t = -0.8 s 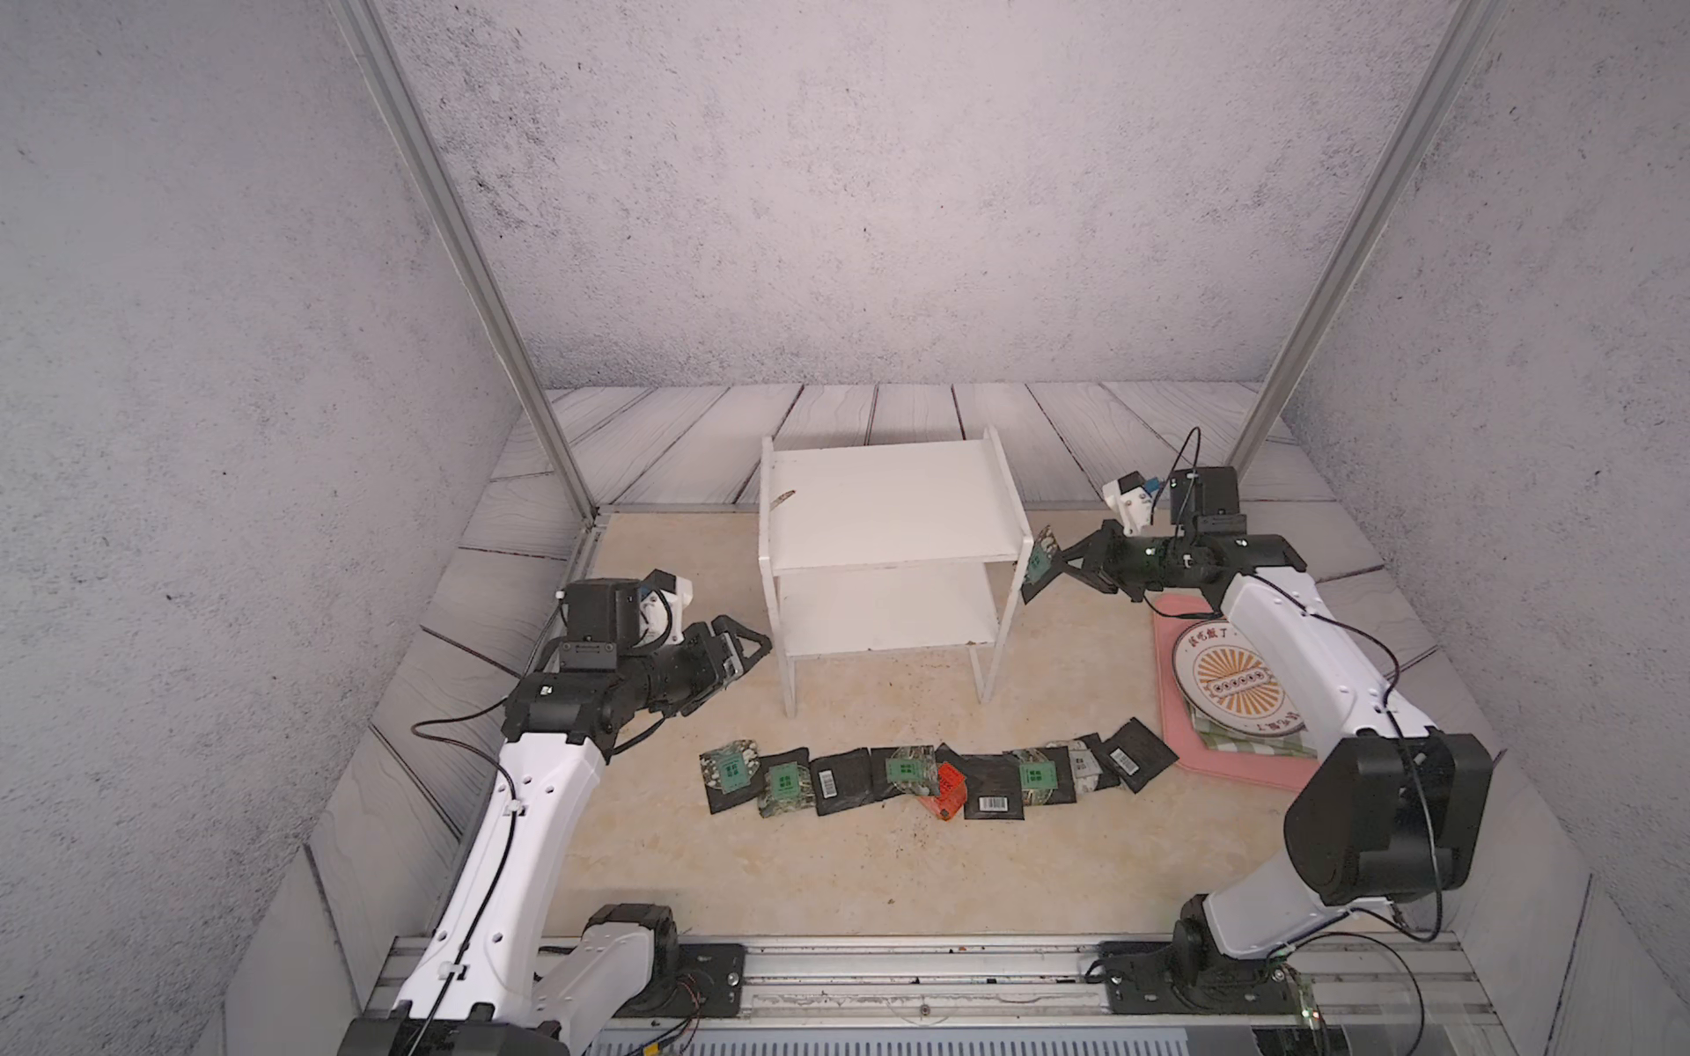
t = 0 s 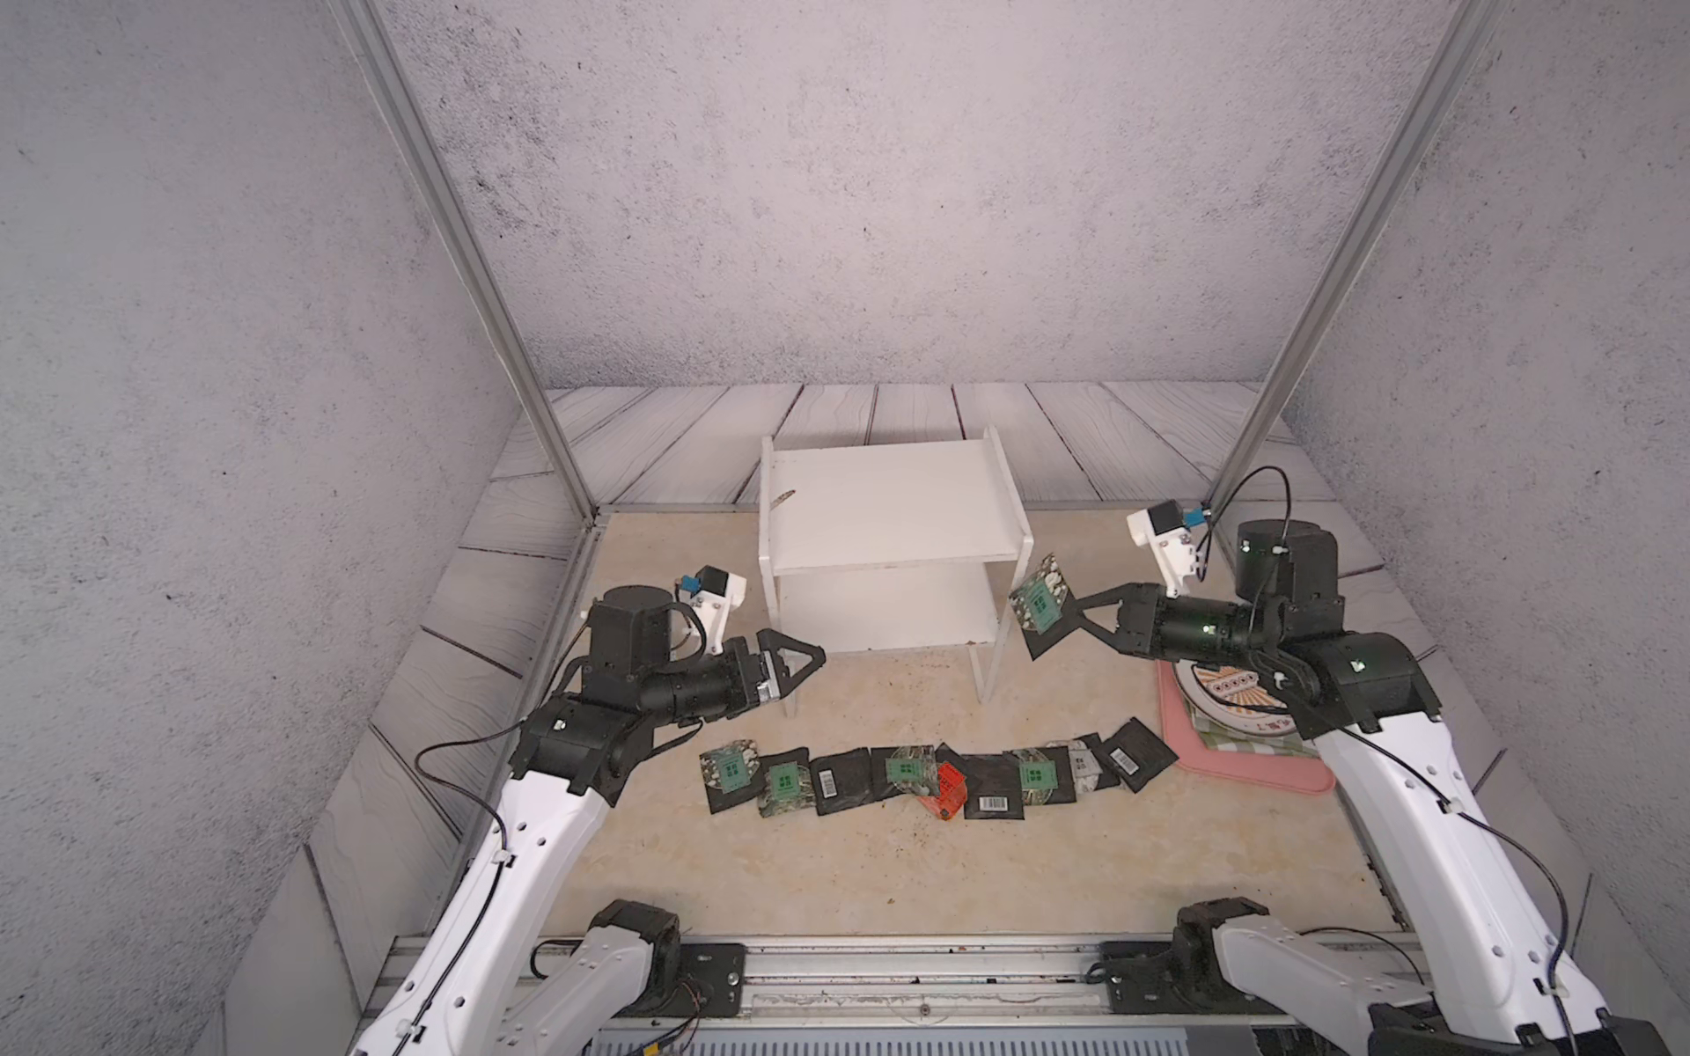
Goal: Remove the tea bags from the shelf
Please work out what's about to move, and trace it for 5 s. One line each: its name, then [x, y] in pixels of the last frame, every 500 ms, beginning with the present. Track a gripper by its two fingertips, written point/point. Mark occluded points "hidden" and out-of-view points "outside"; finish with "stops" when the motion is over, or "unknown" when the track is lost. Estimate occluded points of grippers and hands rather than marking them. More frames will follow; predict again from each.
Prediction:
green and black tea bag: [1046, 605] [953, 657] [921, 664] [912, 662] [892, 671] hidden hidden [675, 760] [684, 770] stops
robot's left gripper: [788, 672]/[823, 656] [832, 659]/[863, 647] [879, 664]/[900, 661] [884, 662]/[890, 662] [845, 680]/[846, 680] [740, 730]/[742, 729] [681, 756]/[683, 755] [671, 744]/[672, 742] [654, 789]/[665, 774] [632, 800]/[656, 770] [613, 711]/[662, 670]
robot's right gripper: [1065, 610]/[1065, 610] [983, 658]/[984, 658] [953, 663]/[953, 662] [949, 658]/[949, 657] [959, 655]/[973, 649] [995, 634]/[1013, 633] [996, 641]/[1014, 641] [997, 642]/[1016, 643] [996, 642]/[1015, 642] [998, 641]/[1016, 641] [1052, 586]/[1089, 596]

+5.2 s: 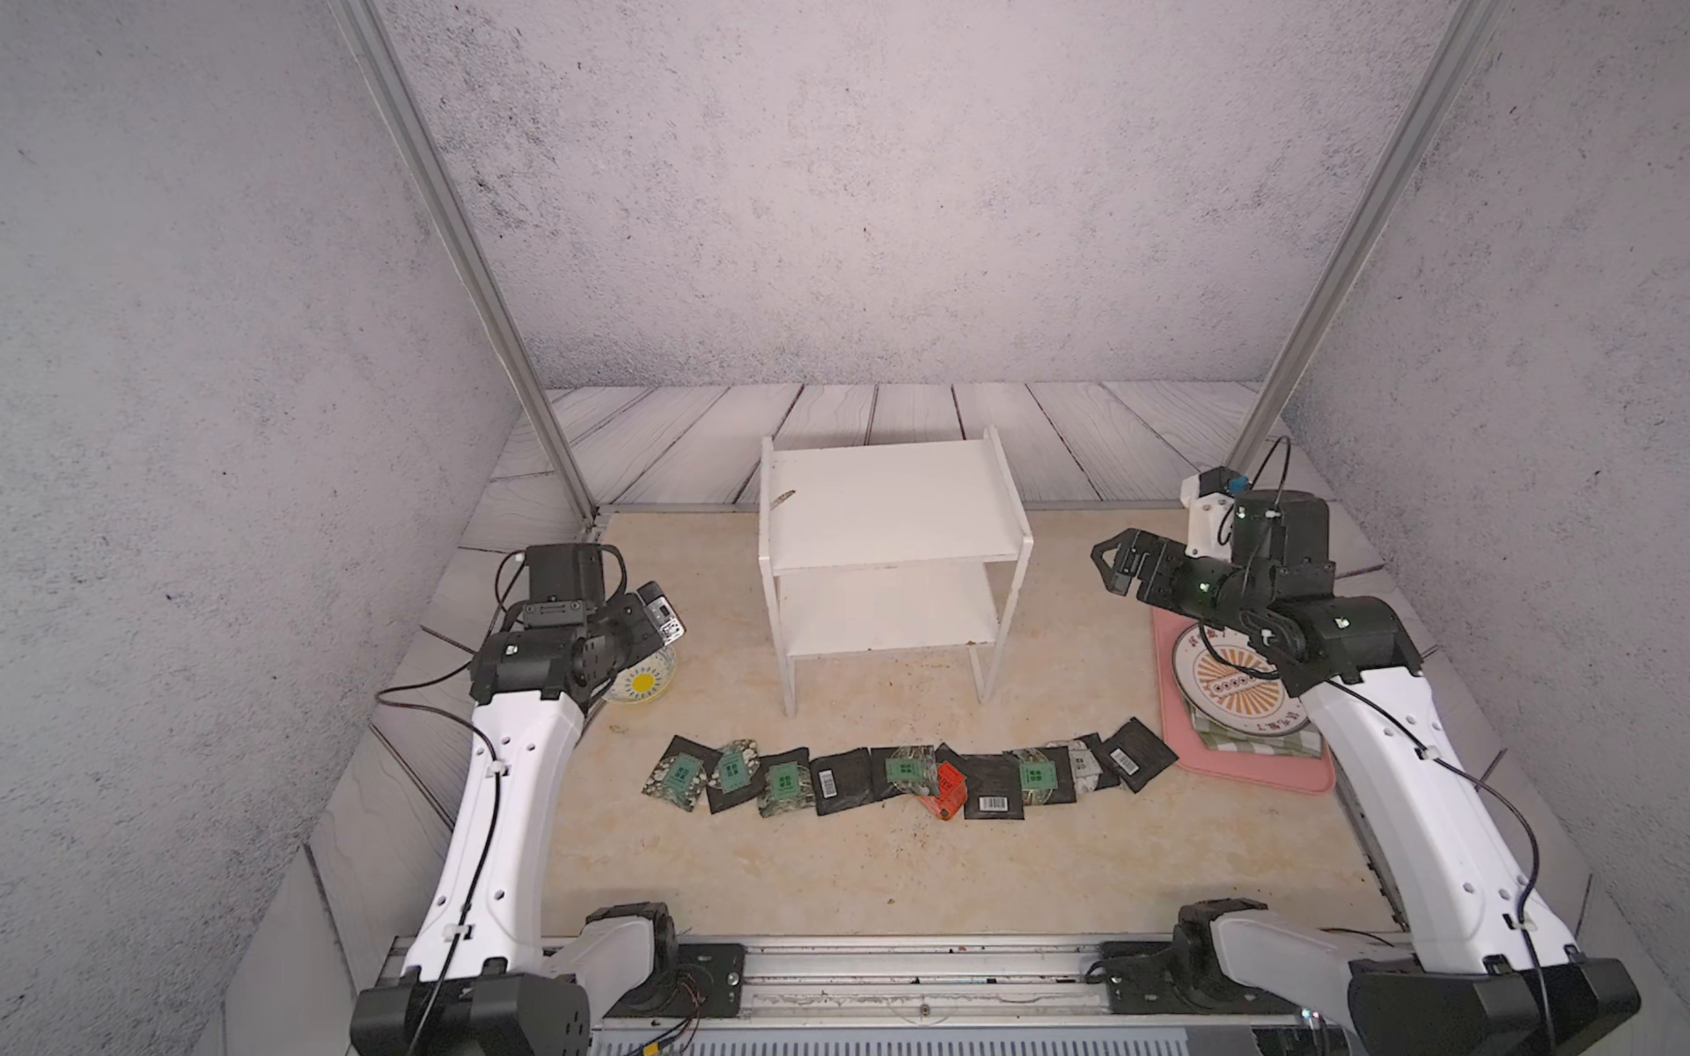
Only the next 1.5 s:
robot's left gripper: [602, 657]/[669, 615] [609, 654]/[677, 635] [621, 659]/[686, 646] [636, 655]/[701, 647]
robot's right gripper: [1096, 552]/[1160, 573] [1172, 615]/[1249, 636] [1157, 651]/[1229, 666] [1116, 655]/[1184, 664]

